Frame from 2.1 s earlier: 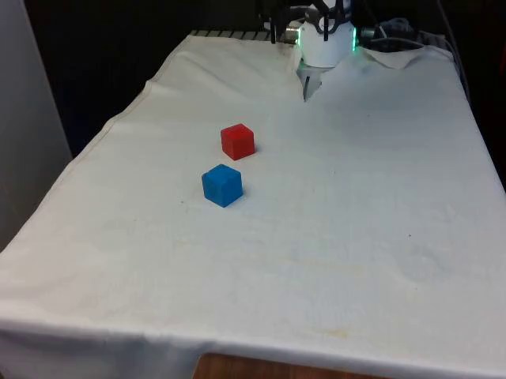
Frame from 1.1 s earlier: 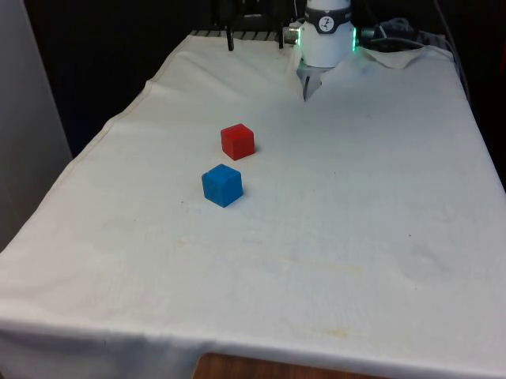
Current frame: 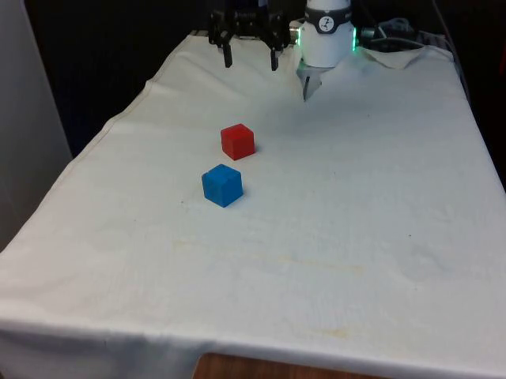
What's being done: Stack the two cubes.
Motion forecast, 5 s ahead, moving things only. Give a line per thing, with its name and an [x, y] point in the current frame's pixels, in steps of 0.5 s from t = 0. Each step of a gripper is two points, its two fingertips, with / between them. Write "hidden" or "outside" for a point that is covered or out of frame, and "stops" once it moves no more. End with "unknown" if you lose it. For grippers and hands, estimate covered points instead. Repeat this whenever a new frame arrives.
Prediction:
black two-finger gripper: [229, 67]/[274, 70] [229, 66]/[273, 72] [230, 65]/[271, 73] [231, 71]/[272, 81] [232, 83]/[271, 96] [231, 90]/[269, 105] [229, 95]/[265, 110] [227, 101]/[261, 118] [224, 112]/[256, 130] [224, 121]/[253, 142] [226, 127]/[250, 145]

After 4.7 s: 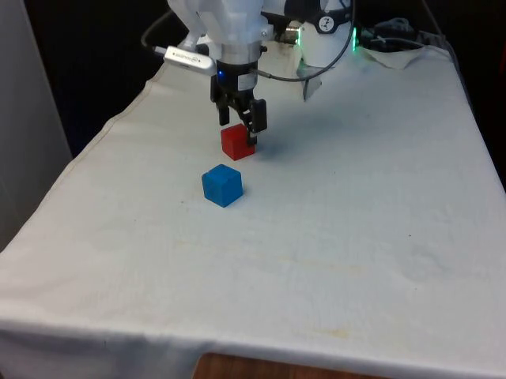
red cube: [238, 141] [238, 141] [236, 141] [234, 124] [232, 107] [229, 102] [227, 116] [229, 129] [228, 139] [227, 149] [227, 155]
black two-finger gripper: [225, 125]/[252, 144] [228, 128]/[249, 146] [231, 130]/[247, 145] [228, 113]/[245, 128] [226, 96]/[244, 111] [222, 90]/[241, 107] [220, 103]/[239, 122] [222, 116]/[241, 135] [221, 126]/[240, 144] [219, 135]/[239, 154] [218, 141]/[240, 161]

